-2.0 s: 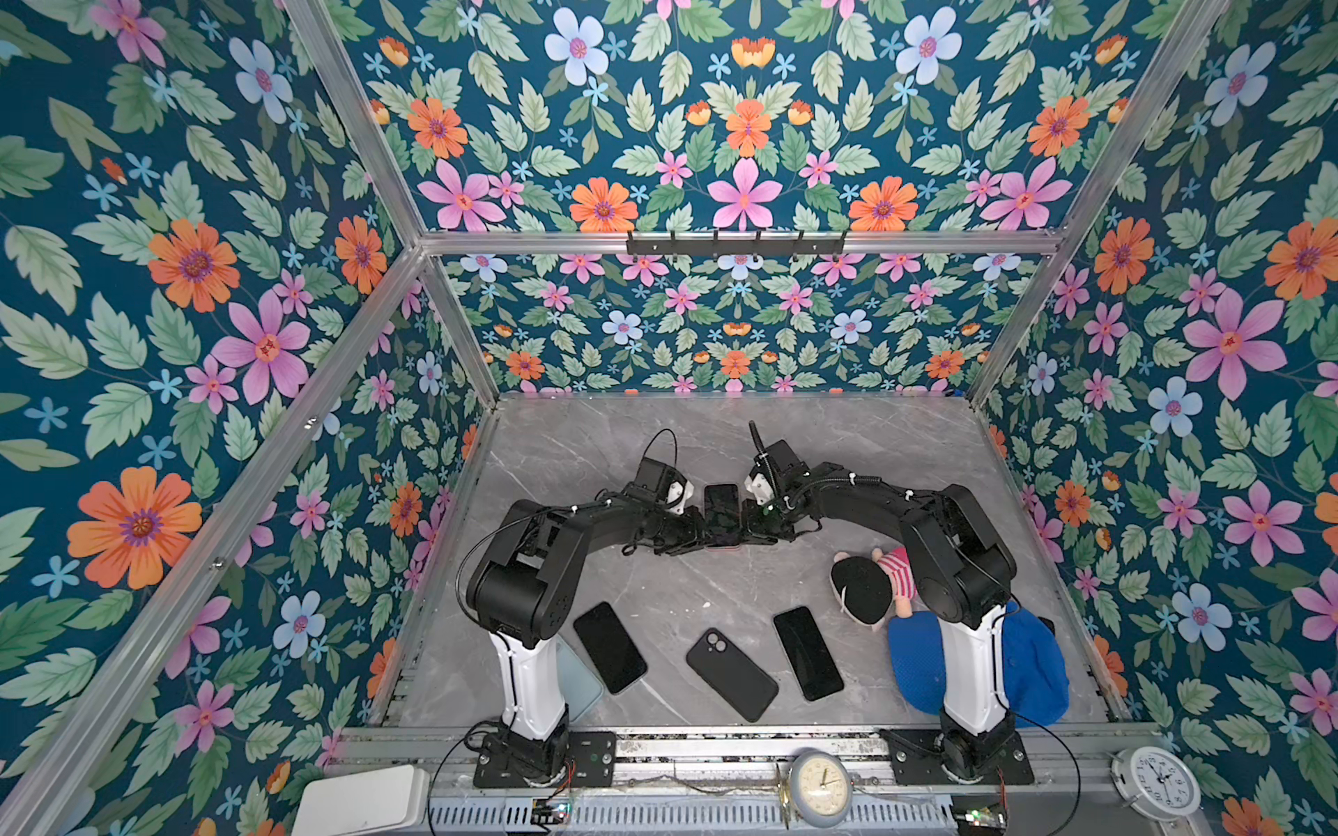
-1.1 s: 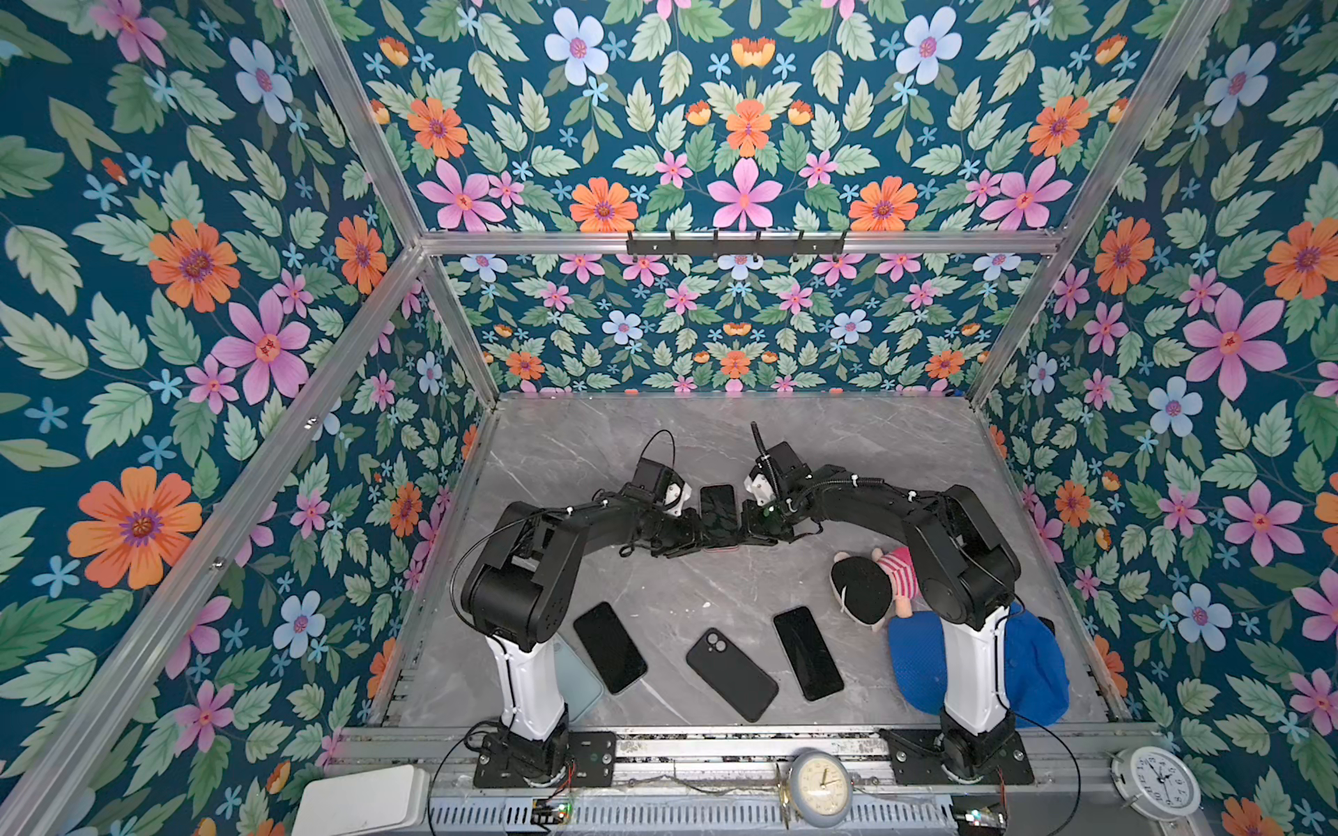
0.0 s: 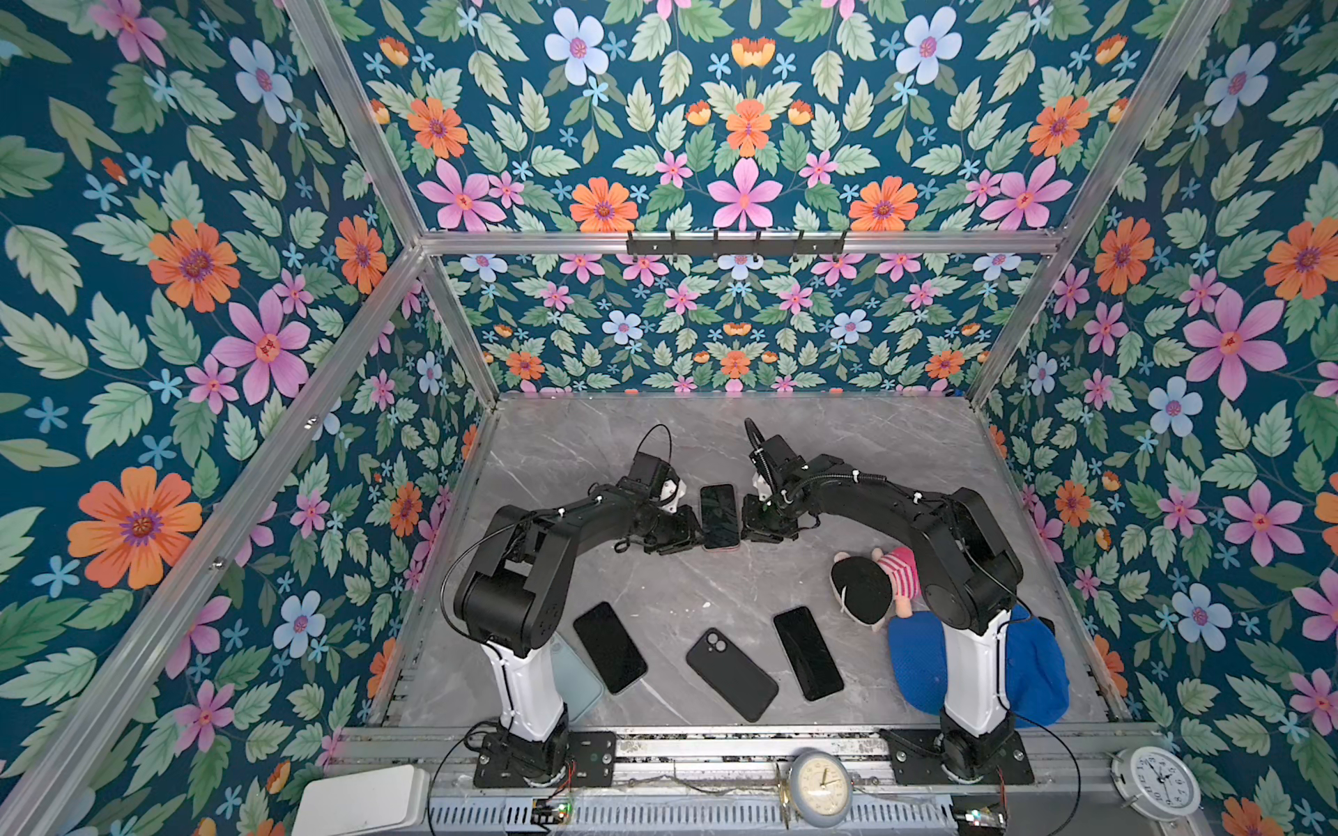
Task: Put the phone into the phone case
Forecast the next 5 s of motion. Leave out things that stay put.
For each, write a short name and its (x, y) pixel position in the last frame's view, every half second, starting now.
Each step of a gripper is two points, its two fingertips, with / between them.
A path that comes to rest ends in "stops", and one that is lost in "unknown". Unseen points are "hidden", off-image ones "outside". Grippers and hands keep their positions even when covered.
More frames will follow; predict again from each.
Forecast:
robot's right gripper: (742, 536)/(751, 538) (740, 536)/(746, 538) (735, 541)/(739, 542) (734, 543)/(736, 544) (734, 545)/(735, 545) (734, 547)/(735, 548) (734, 549)/(736, 550) (743, 523)/(752, 525) (733, 494)/(740, 496) stops

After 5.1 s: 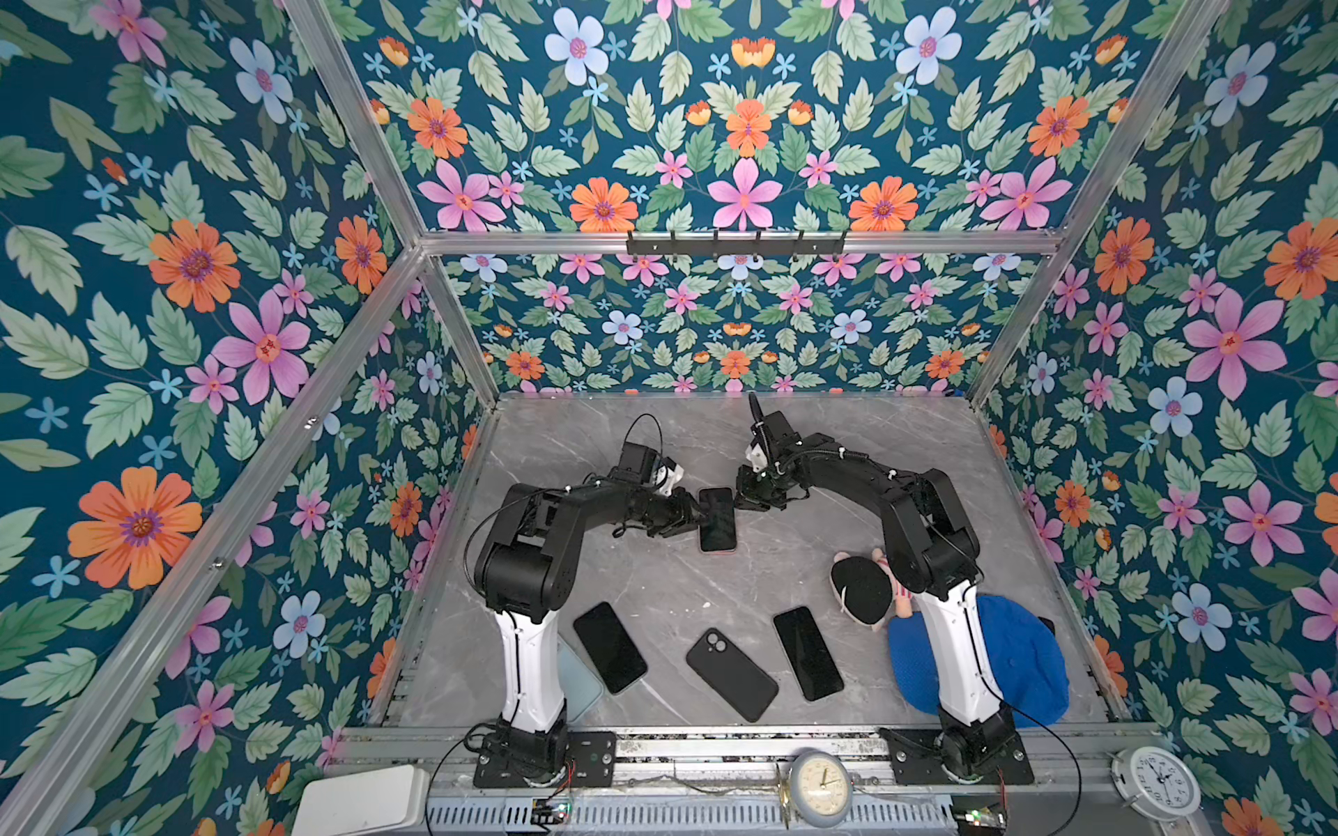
black phone in pink-edged case: (717, 518) (717, 518) (719, 518) (719, 518) (719, 518) (719, 518) (719, 518) (723, 515) (729, 510) (738, 495) (761, 439)
robot's left gripper: (695, 525)/(707, 519) (696, 554)/(707, 548) (703, 553)/(710, 548) (703, 553)/(710, 548) (694, 550)/(705, 544) (703, 550)/(713, 544) (679, 544)/(697, 534) (651, 547)/(682, 534) (650, 549)/(682, 535) (656, 533)/(686, 518) (672, 509)/(702, 495)
robot's right gripper: (735, 503)/(739, 504) (739, 541)/(745, 543) (735, 547)/(738, 548) (738, 552)/(739, 552) (734, 539)/(750, 543) (736, 547)/(741, 548) (718, 530)/(753, 535) (698, 517)/(742, 517) (706, 530)/(743, 528) (725, 497)/(757, 496) (745, 444)/(775, 444)

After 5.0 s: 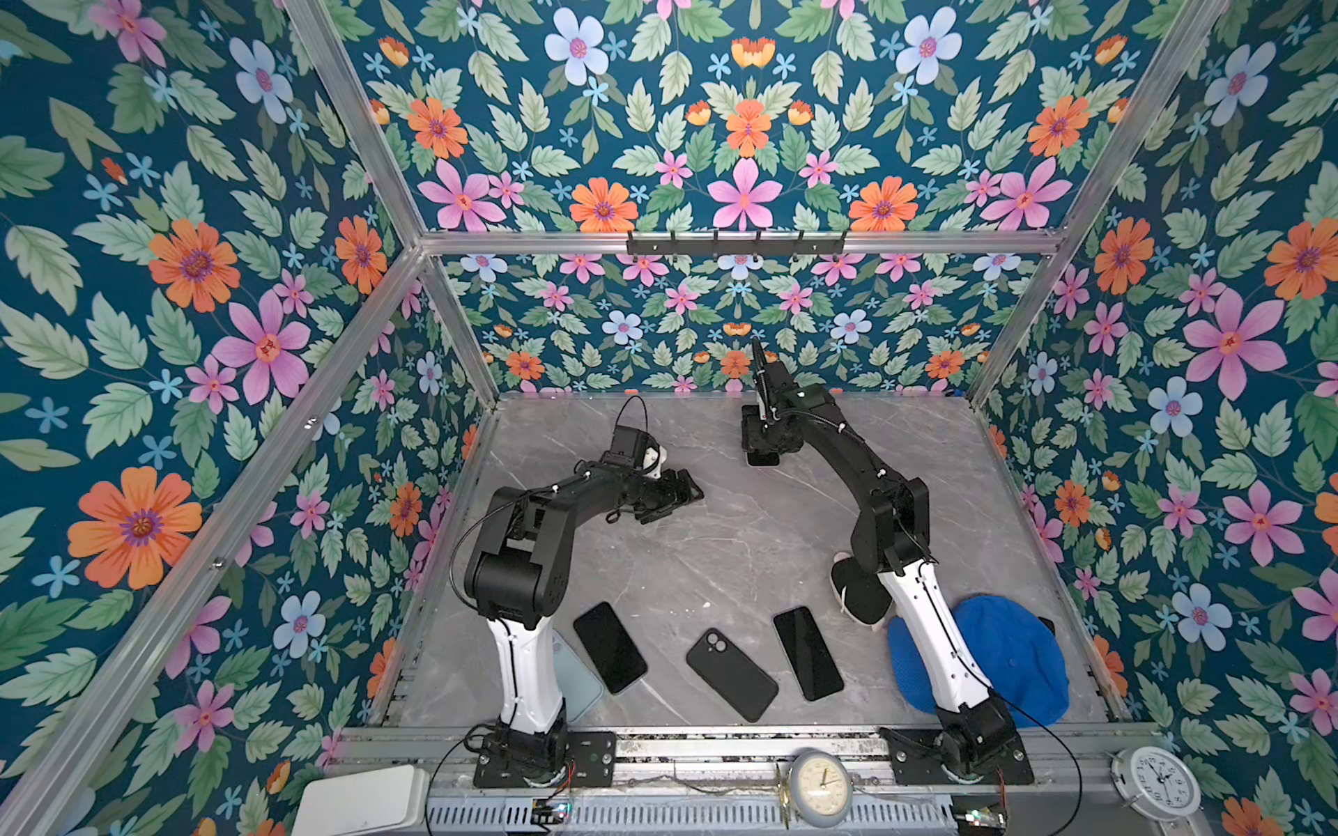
black smartphone: (807, 652) (807, 652) (807, 652) (807, 652) (807, 652) (807, 652) (807, 652) (801, 640) (790, 622) (780, 612) (779, 604)
robot's left gripper: (672, 509)/(702, 495) (677, 512)/(706, 498) (677, 514)/(706, 500) (678, 523)/(708, 509) (693, 568)/(725, 558) (711, 578)/(742, 569) (716, 581)/(748, 571) (722, 581)/(751, 571) (738, 590)/(757, 581) (754, 581)/(761, 577) (756, 580)/(757, 579)
robot's right gripper: (745, 444)/(775, 444) (745, 450)/(774, 451) (742, 449)/(775, 452) (746, 458)/(780, 460) (771, 578)/(810, 568) (782, 652)/(826, 639) (793, 674)/(837, 661) (792, 672)/(827, 661) (775, 639)/(808, 628) (768, 632)/(800, 620) (767, 631)/(799, 618)

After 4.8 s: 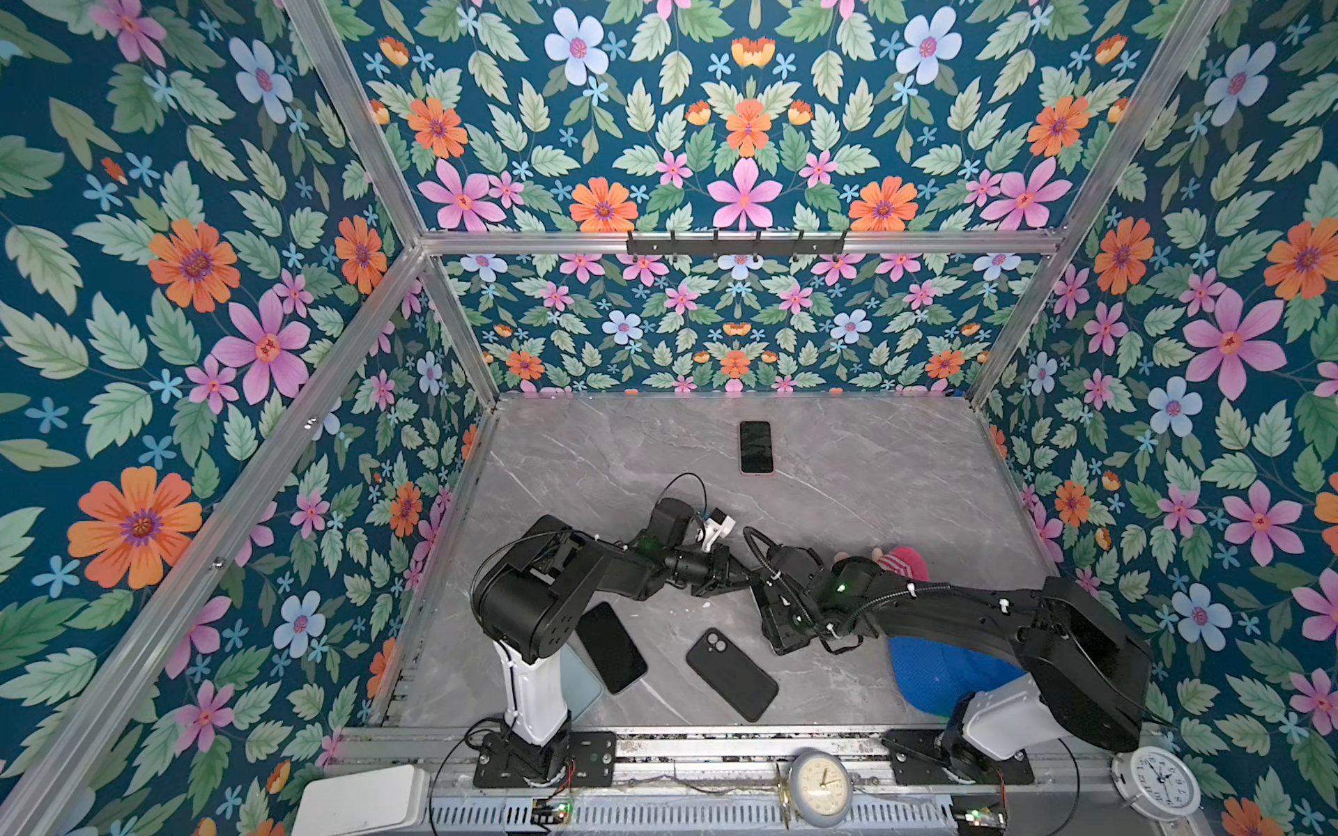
black smartphone: (780, 610) (778, 595) (778, 562) (779, 533) (780, 525) (780, 525) (781, 527) (787, 545) stops
black phone case: (732, 675) (732, 675) (732, 675) (732, 675) (732, 675) (732, 675) (732, 675) (732, 675) (732, 675) (730, 673) (733, 645)
robot's left gripper: (756, 581)/(757, 580) (752, 573)/(753, 572) (748, 539)/(749, 538) (743, 516)/(744, 514) (743, 510)/(743, 508) (744, 510)/(744, 508) (741, 526)/(747, 516) (712, 584)/(733, 583) (698, 629)/(717, 633) (693, 641)/(701, 644) (696, 633)/(696, 633)
robot's right gripper: (766, 632)/(799, 619) (758, 615)/(802, 597) (802, 572)/(834, 587) (809, 558)/(820, 576) (811, 545)/(815, 558) (807, 540)/(808, 544) (807, 539)/(808, 541) (813, 555)/(814, 557) stops

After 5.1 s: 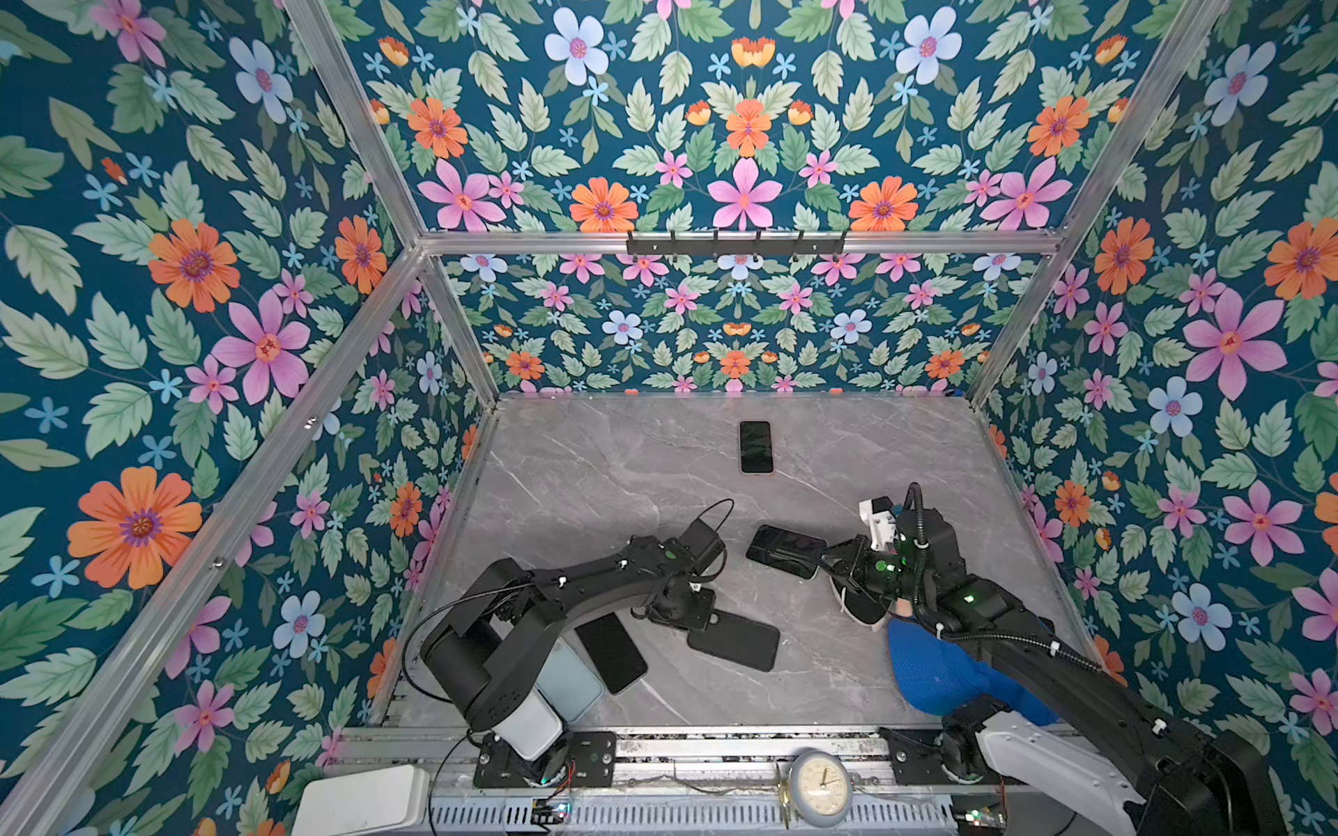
black smartphone: (786, 552) (763, 556) (742, 573) (733, 581) (727, 585) (724, 585) (719, 585) (718, 588) stops
black phone case: (734, 640) (721, 596) (723, 598) (723, 598) (723, 598) (723, 597) (719, 596) stops
robot's left gripper: (693, 624)/(693, 624) (683, 589)/(683, 589) (680, 582)/(691, 581) (677, 581)/(691, 577) (676, 581)/(692, 575) (679, 583)/(694, 577) (680, 588)/(694, 582) (678, 589)/(686, 586) (679, 591)/(688, 588) (679, 591)/(688, 587) (666, 603)/(681, 598)
robot's right gripper: (811, 555)/(812, 557) (792, 556)/(793, 557) (770, 567)/(771, 569) (761, 574)/(762, 575) (755, 578)/(756, 579) (753, 579)/(755, 580) (749, 582)/(750, 583) (749, 586)/(750, 587) (750, 591)/(752, 592) stops

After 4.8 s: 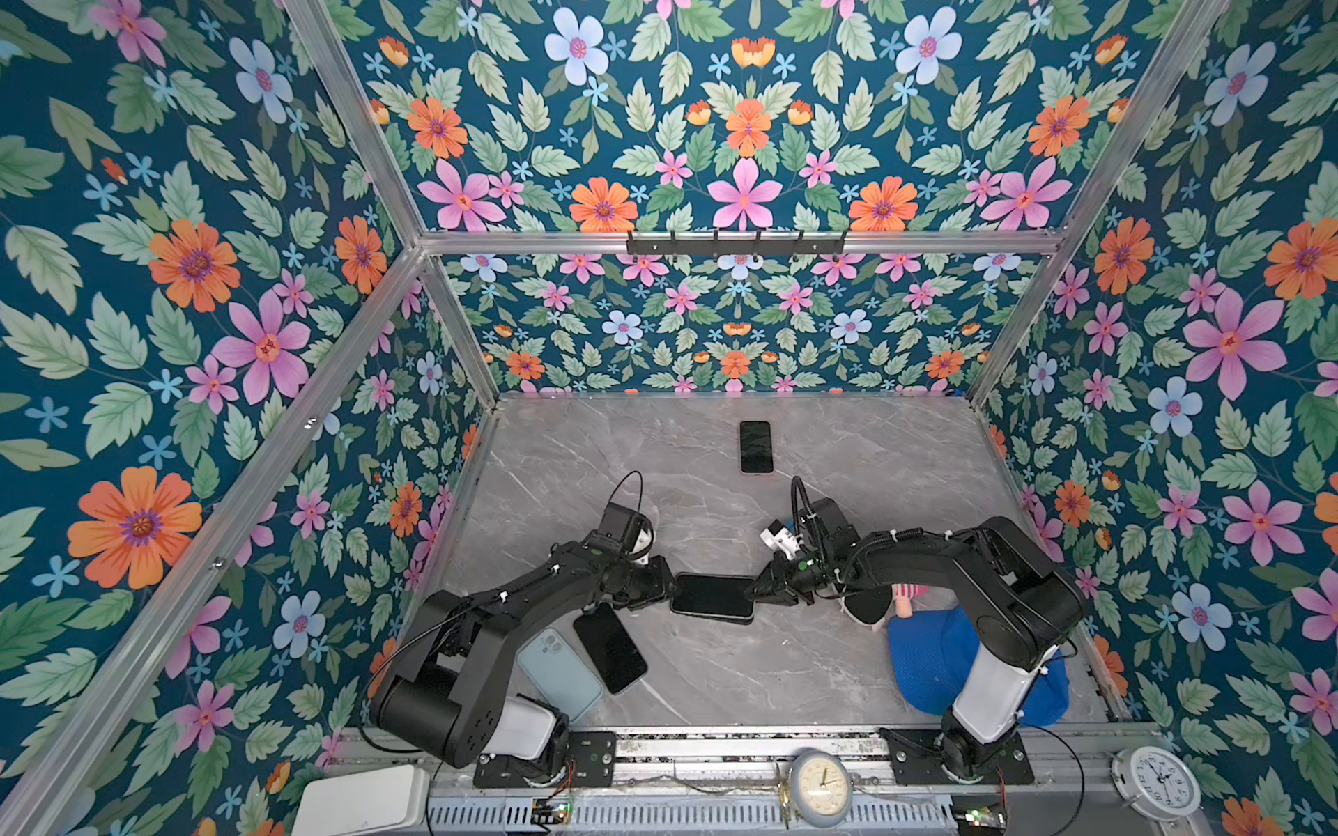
black smartphone: (713, 596) (709, 597) (712, 598) (730, 598) (746, 598) (761, 598) (758, 599) (749, 600) stops
black phone case: (711, 600) (709, 600) (712, 600) (730, 600) (746, 600) (761, 600) (758, 601) (749, 602) stops
robot's left gripper: (665, 596)/(680, 592) (673, 603)/(684, 599) (673, 603)/(684, 599) (678, 598)/(691, 594) (678, 600)/(692, 596) (686, 598)/(701, 594) (689, 598)/(704, 594) (698, 608)/(713, 605) (707, 613)/(713, 611) (702, 610)/(707, 608) (694, 609)/(707, 607)
robot's right gripper: (748, 599)/(750, 600) (743, 604)/(746, 606) (740, 602)/(746, 606) (743, 595)/(766, 603) (754, 591)/(785, 598) (758, 591)/(797, 598) (762, 595)/(804, 594) (741, 591)/(781, 591) (746, 590)/(792, 587) (761, 593)/(804, 589) (755, 609)/(793, 610)

